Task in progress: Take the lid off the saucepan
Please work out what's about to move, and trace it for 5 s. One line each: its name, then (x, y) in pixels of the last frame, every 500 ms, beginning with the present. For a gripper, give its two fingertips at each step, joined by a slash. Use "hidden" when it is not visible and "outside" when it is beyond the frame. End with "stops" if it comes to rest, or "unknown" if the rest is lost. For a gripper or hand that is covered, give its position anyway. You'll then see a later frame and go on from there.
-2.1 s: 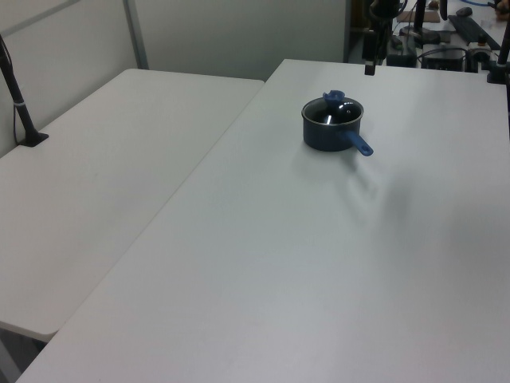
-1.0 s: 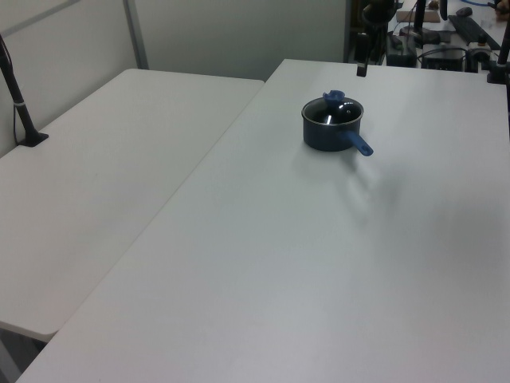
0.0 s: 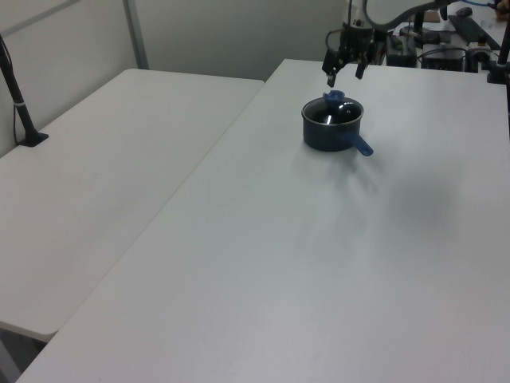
glass lid with blue knob: (332, 109) (332, 109) (332, 109) (328, 109) (326, 109) (326, 109) (326, 109) (325, 109) (324, 109) (324, 108) (323, 103)
gripper: (357, 79)/(331, 87) (359, 87)/(332, 94) (353, 91)/(325, 96) (350, 94)/(323, 99) (346, 86)/(319, 91) (339, 84)/(319, 94) (336, 92)/(317, 103) (335, 98)/(317, 109) (333, 98)/(318, 108) (332, 99)/(319, 107) (332, 94)/(319, 102)

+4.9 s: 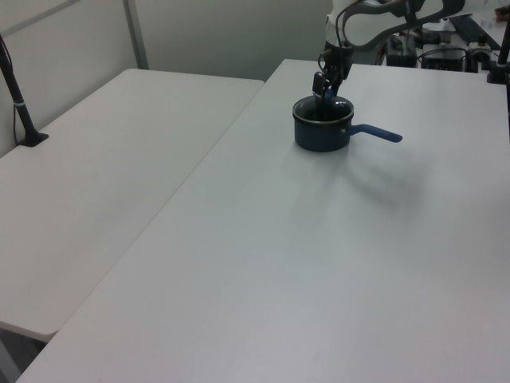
glass lid with blue knob: (324, 107) (320, 93) (309, 94) (313, 116) (337, 135) (368, 158) (383, 170) (391, 182) (388, 195) stops
gripper: (332, 96)/(320, 104) (331, 80)/(318, 88) (318, 82)/(306, 90) (318, 103)/(309, 112) (346, 121)/(340, 133) (375, 141)/(371, 155) (387, 154)/(384, 169) (393, 166)/(391, 181) (394, 179)/(394, 195) (394, 179)/(394, 197) (390, 171)/(390, 194)

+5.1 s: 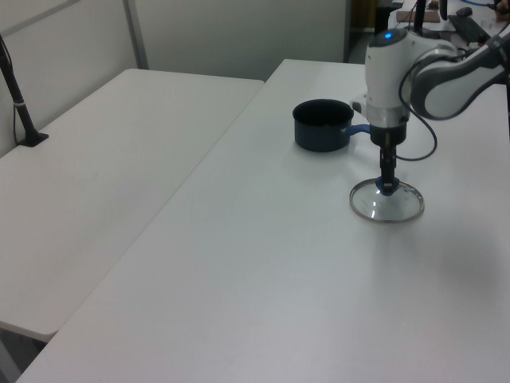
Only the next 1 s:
gripper: (388, 167)/(388, 191) (379, 124)/(374, 145) (382, 84)/(373, 102)

